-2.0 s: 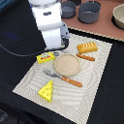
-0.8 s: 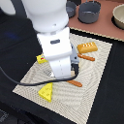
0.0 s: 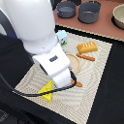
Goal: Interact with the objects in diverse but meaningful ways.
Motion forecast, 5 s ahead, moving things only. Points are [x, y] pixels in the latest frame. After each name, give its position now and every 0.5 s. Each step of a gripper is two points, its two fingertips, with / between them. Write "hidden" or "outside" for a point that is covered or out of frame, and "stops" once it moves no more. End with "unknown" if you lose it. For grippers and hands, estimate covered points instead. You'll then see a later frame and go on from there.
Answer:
yellow cheese wedge: [46, 92] [46, 92] [46, 92] [46, 92] [44, 91] [41, 90] [43, 88] [44, 86] [44, 82] [37, 76] [31, 69]
gripper: [58, 83]/[47, 70] [55, 86]/[44, 73] [56, 86]/[43, 74] [53, 90]/[41, 78] [52, 92]/[40, 80] [49, 89]/[43, 83] [53, 89]/[49, 85] [56, 85]/[52, 80] [53, 81]/[48, 76] [45, 74]/[41, 70] [40, 68]/[36, 64]

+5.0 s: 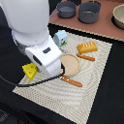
yellow cheese wedge: [31, 69] [27, 70] [23, 71] [20, 73] [21, 74] [22, 76] [23, 77] stops
gripper: [40, 68]/[36, 64] [36, 68]/[33, 64] [30, 70]/[27, 66] [27, 72]/[25, 68] [28, 73]/[25, 69] [28, 75]/[26, 71] [30, 77]/[25, 68] [33, 77]/[25, 64] [39, 71]/[31, 58] [42, 67]/[39, 53] [46, 63]/[44, 48]

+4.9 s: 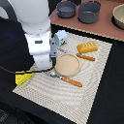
yellow butter box: hidden [46, 58] [46, 58] [46, 58] [46, 58] hidden hidden [45, 46] [46, 43] [49, 49] [49, 62]
gripper: [45, 63]/[43, 49] [47, 60]/[45, 47] [48, 61]/[46, 47] [48, 61]/[46, 48] [48, 61]/[47, 49] [47, 57]/[47, 52] [48, 57]/[48, 52] [46, 46]/[46, 41] [48, 41]/[47, 36] [52, 46]/[51, 41] [53, 58]/[53, 52]

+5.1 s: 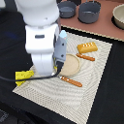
yellow butter box: [49, 65] [52, 76] hidden [45, 89] hidden [44, 89] stops
gripper: [53, 61]/[53, 55] [51, 77]/[53, 70] [47, 86]/[48, 79] [45, 91]/[46, 84] [43, 96]/[48, 77] [46, 85]/[51, 66] [50, 72]/[57, 54] [53, 63]/[65, 48] [56, 52]/[67, 38] [59, 42]/[68, 29] [61, 35]/[69, 23]

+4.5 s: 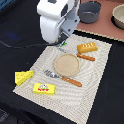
gripper: [59, 42]/[68, 29] [61, 35]/[69, 23] [62, 32]/[68, 20] [63, 30]/[69, 19] [64, 28]/[72, 18] [63, 27]/[74, 19] [61, 27]/[75, 21] [59, 28]/[73, 23] [57, 31]/[71, 25] [56, 35]/[69, 29] [56, 37]/[69, 31]

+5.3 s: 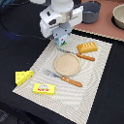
light blue milk carton: [61, 38] [62, 38] [60, 33] [54, 28] [45, 28] [37, 35] [30, 44] [28, 52] [25, 58] [24, 59] [24, 59]
gripper: [56, 38]/[69, 32] [59, 38]/[67, 34] [58, 35]/[67, 32] [51, 25]/[61, 22] [41, 25]/[51, 22] [32, 31]/[42, 28] [25, 41]/[36, 37] [21, 49]/[32, 46] [19, 57]/[29, 53] [15, 58]/[32, 52] [14, 49]/[33, 43]

